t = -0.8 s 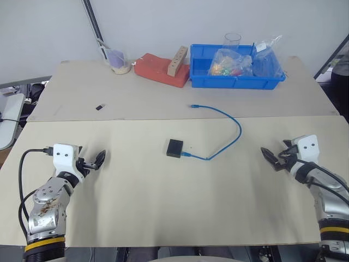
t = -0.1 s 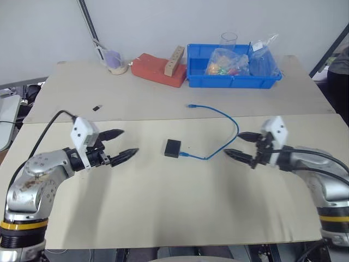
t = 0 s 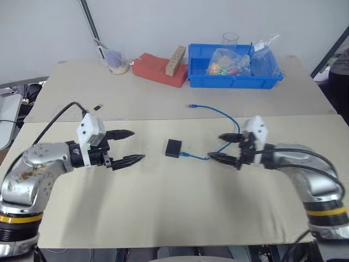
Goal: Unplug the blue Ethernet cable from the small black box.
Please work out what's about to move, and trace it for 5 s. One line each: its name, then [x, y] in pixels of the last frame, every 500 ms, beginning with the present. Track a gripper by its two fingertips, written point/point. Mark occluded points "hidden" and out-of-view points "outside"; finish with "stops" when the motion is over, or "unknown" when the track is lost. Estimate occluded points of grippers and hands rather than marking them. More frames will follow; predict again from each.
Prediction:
small black box: [173, 148] [173, 148] [177, 144] [176, 137] [168, 131] [166, 130] [167, 132] [167, 133] [167, 134] [161, 135] [153, 137]
blue Ethernet cable: [218, 133] [218, 133] [219, 130] [219, 125] [216, 120] [216, 120] [215, 121] [215, 122] [214, 123] [220, 127] [232, 134]
left gripper: [135, 133]/[146, 156] [142, 141]/[142, 171] [141, 137]/[145, 162] [148, 131]/[156, 150] [165, 125]/[174, 140] [172, 129]/[176, 136] [174, 133]/[177, 138] [175, 135]/[177, 141] [175, 136]/[177, 141] [168, 136]/[171, 142] [160, 138]/[163, 142]
right gripper: [218, 136]/[208, 154] [193, 146]/[184, 163] [192, 146]/[188, 154] [189, 140]/[188, 144] [182, 132]/[182, 137] [181, 129]/[181, 139] [183, 127]/[181, 145] [182, 130]/[179, 146] [180, 135]/[177, 143] [192, 142]/[190, 146] [209, 153]/[208, 156]

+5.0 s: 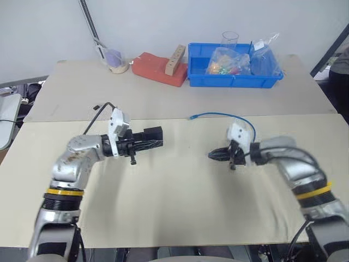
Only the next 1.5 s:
left gripper: [160, 138]/[163, 142] [159, 130]/[163, 135] [154, 126]/[162, 133] [136, 135]/[152, 147]
right gripper: [209, 153]/[208, 156] [203, 130]/[196, 144] [201, 117]/[190, 138] [208, 121]/[196, 142]

